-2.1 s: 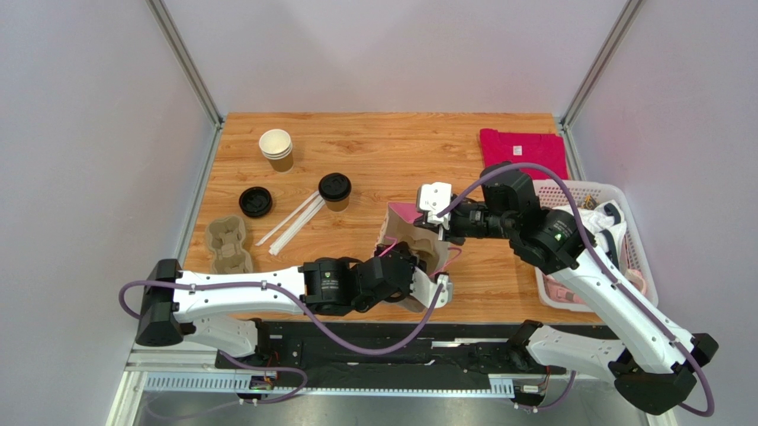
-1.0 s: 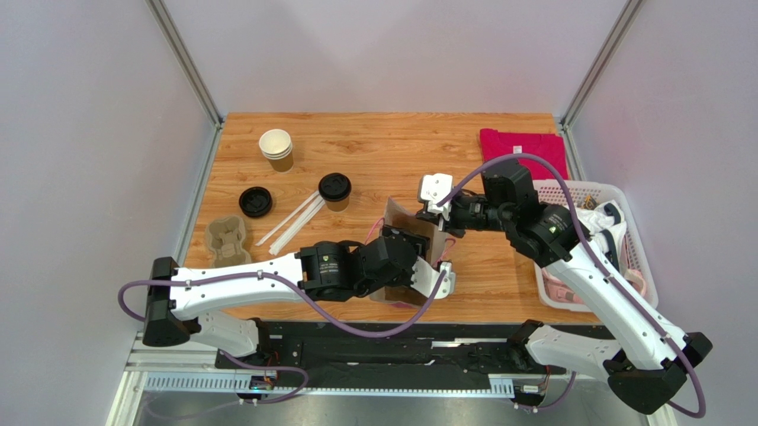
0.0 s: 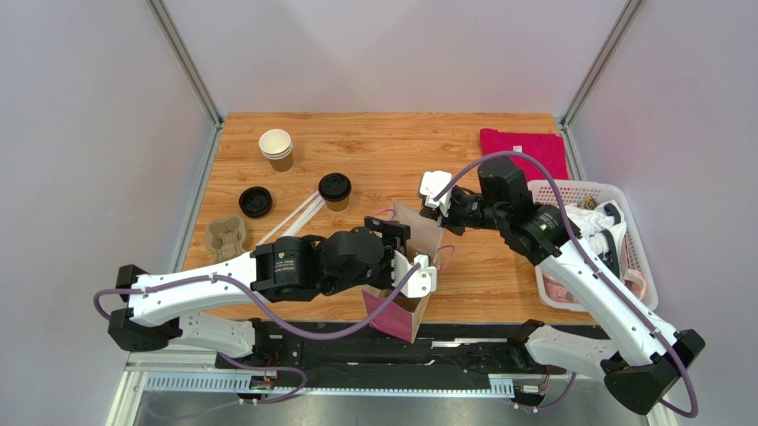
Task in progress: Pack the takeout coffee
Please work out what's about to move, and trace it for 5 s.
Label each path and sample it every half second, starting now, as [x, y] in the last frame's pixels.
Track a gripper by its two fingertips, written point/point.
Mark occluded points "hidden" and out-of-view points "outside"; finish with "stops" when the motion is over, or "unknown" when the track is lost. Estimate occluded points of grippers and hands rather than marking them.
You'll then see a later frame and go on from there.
pink and tan paper bag: [403, 271] [404, 269] [407, 269] [407, 270] [419, 259] [427, 252] [422, 247] stops
brown pulp cup carrier: [404, 276] [406, 274] [410, 271] [410, 271] [412, 264] [421, 256] stops
robot's left gripper: [399, 225]/[400, 259] [393, 207]/[402, 246] [345, 174]/[369, 211] [337, 205]/[357, 238] [332, 193]/[355, 220] [341, 191]/[363, 214] [324, 170]/[351, 183] [319, 174]/[347, 185] [320, 175]/[347, 186] [324, 179]/[348, 188] [326, 180]/[348, 189]
robot's right gripper: [421, 213]/[421, 213] [422, 211]/[422, 211] [418, 214]/[427, 187] [412, 216]/[417, 193] [428, 203]/[428, 203] [449, 205]/[449, 205] [455, 204]/[458, 203] [442, 208]/[464, 194] [439, 204]/[465, 186] [440, 202]/[467, 181] [442, 202]/[470, 181]

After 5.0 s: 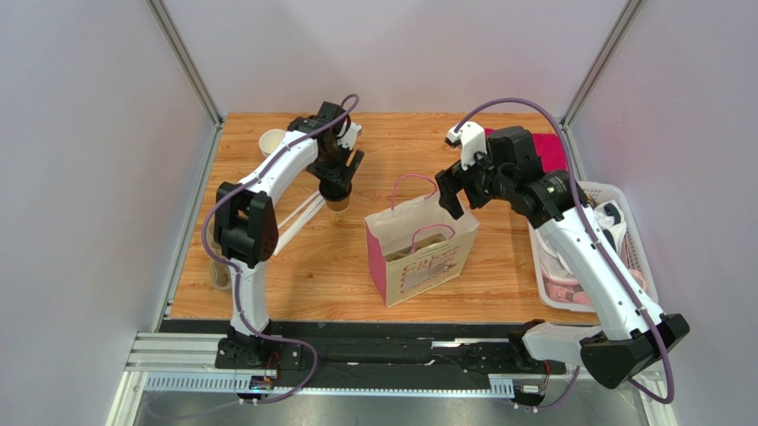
pink and tan paper bag: [420, 247] [420, 247] [420, 247] [420, 247] [420, 247] [420, 247] [419, 245] [410, 238] [412, 228] [414, 199] [412, 201]
brown pulp cup carrier: [420, 257] [420, 257] [420, 257] [420, 257] [420, 257] [420, 257] hidden hidden [410, 241] [416, 208] [414, 206]
coffee cup with black lid: [335, 192] [335, 192] [336, 192] [336, 193] [337, 201] [338, 201] [335, 205] [334, 207] [332, 209] [342, 140] [382, 160]
robot's left gripper: [325, 180]/[348, 189] [326, 180]/[348, 190] [326, 180]/[347, 190] [328, 179]/[348, 191] [329, 185]/[348, 196] [328, 185]/[347, 196] [326, 189]/[345, 200] [325, 193]/[343, 206] [323, 194]/[342, 208] [320, 119]/[343, 137] [362, 146]/[380, 170]
robot's right gripper: [442, 202]/[469, 181] [444, 199]/[472, 178] [439, 194]/[464, 170] [436, 198]/[451, 167] [432, 202]/[438, 168] [425, 206]/[426, 179] [424, 197]/[424, 191] [425, 194]/[425, 194] [430, 189]/[430, 189] [438, 171]/[438, 171] [440, 166]/[440, 166]

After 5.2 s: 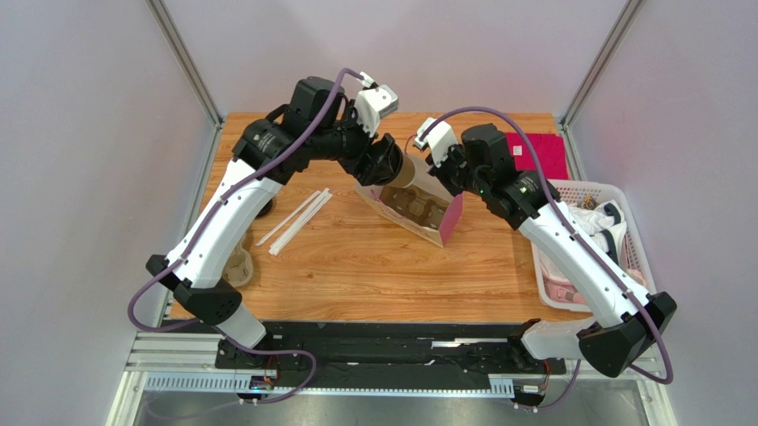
pink and tan paper bag: [411, 202] [411, 200] [401, 211] [395, 217] [387, 228] [380, 235] [375, 237] [383, 230] [383, 230] [380, 231] [373, 235]
brown pulp cup carrier: [413, 206] [410, 209] [399, 219] [393, 227] [387, 234] [383, 238] [378, 240] [384, 236] [383, 233] [383, 234] [378, 240]
coffee cup with black lid: [394, 169] [397, 190] [390, 197] [387, 209] [390, 216] [388, 224] [374, 230] hidden hidden hidden hidden
robot's left gripper: [372, 150]/[391, 171] [376, 181]/[396, 198] [372, 178]/[390, 198] [373, 196]/[375, 227] [380, 195]/[374, 227] [385, 208]/[371, 237] [382, 217]/[371, 245] [364, 201]/[365, 229] [357, 199]/[361, 226] [361, 200]/[363, 228] [360, 211]/[359, 239]
robot's right gripper: [437, 170]/[437, 170] [438, 169]/[438, 169] [425, 181]/[425, 181] [413, 193]/[413, 193] [404, 199]/[404, 199] [397, 201]/[397, 201] [393, 205]/[393, 205] [407, 198]/[407, 198] [406, 210]/[406, 210] stops

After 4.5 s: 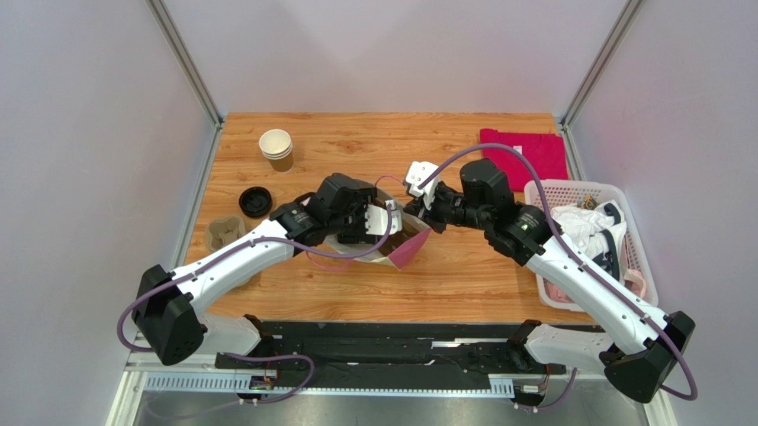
pink and tan paper bag: [380, 231] [372, 235] [368, 234] [366, 236] [361, 241] [360, 237] [360, 237] [358, 239] [358, 238] [363, 234] [373, 219]
robot's left gripper: [361, 200]/[363, 228] [359, 212]/[358, 240] [356, 218]/[355, 246] [352, 213]/[352, 241] [351, 215]/[352, 242] [343, 215]/[344, 241] [339, 210]/[339, 237] [337, 207]/[337, 234] [339, 214]/[336, 240] [345, 212]/[341, 238] [352, 201]/[347, 226]
robot's right gripper: [404, 209]/[404, 209] [400, 214]/[401, 210] [391, 222]/[396, 202] [397, 216]/[397, 216] [395, 231]/[395, 231] [390, 230]/[390, 230] [387, 226]/[387, 226] [385, 224]/[385, 224] [385, 224]/[385, 224] [388, 221]/[388, 221] [392, 201]/[392, 201]

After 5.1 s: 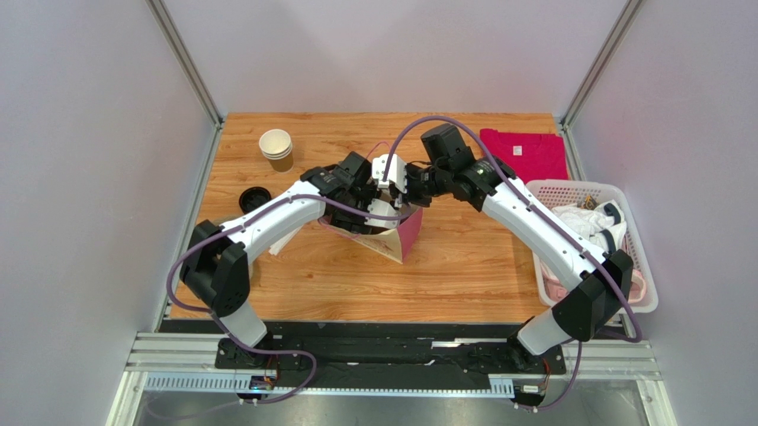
robot's left gripper: [353, 200]/[347, 225] [357, 197]/[350, 221] [358, 194]/[351, 217] [358, 191]/[351, 215] [359, 188]/[352, 218] [360, 188]/[353, 218] [363, 185]/[356, 216] [365, 181]/[358, 213] [362, 171]/[359, 205] [357, 157]/[360, 194] [349, 142]/[364, 178]
robot's right gripper: [393, 198]/[393, 198] [396, 188]/[396, 188] [399, 181]/[399, 181] [401, 180]/[401, 180] [402, 178]/[402, 178] [402, 177]/[402, 177] [403, 172]/[403, 172] [403, 172]/[403, 172] [404, 174]/[404, 174] stops

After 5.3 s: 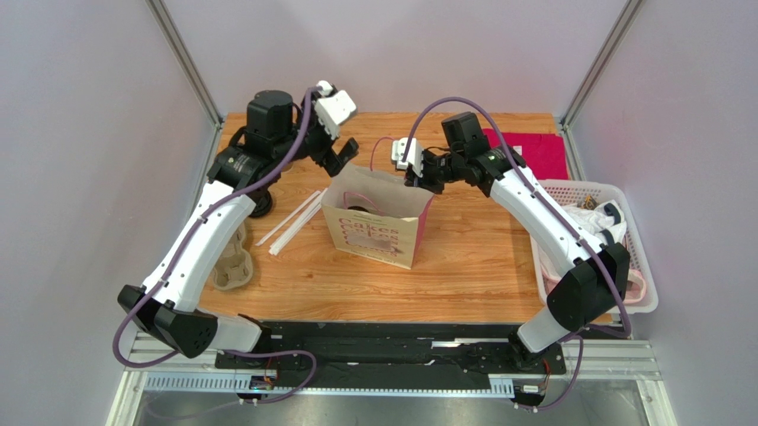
pink and tan paper bag: [378, 217] [387, 222] [394, 229] [398, 235] [400, 234] [400, 231] [400, 230] stops
coffee cup with black lid: [359, 221] [365, 230] [369, 237] [371, 242] [372, 242] [372, 239] [372, 237] [372, 235] [374, 235] hidden hidden
white wrapped straw: [288, 218] [288, 218] [288, 218] [288, 218] [288, 218] [288, 218] [288, 218] [288, 218] [289, 211] [319, 127] [351, 124]
robot's left gripper: [334, 120]/[357, 151] [300, 143]/[321, 154] [298, 186]/[309, 192] [300, 192]/[309, 198] [302, 193]/[309, 197] [304, 202]/[311, 206] [305, 203]/[309, 206] [303, 201]/[308, 204] [308, 200]/[308, 200] [329, 97]/[329, 97] [358, 102]/[358, 102]
robot's right gripper: [407, 184]/[407, 184] [410, 191]/[410, 191] [420, 203]/[420, 203] [423, 211]/[423, 211] [422, 209]/[422, 209] [422, 206]/[422, 206] [422, 204]/[422, 204] [421, 204]/[421, 204] [422, 202]/[422, 202] [418, 194]/[418, 192] [416, 191]/[419, 172]

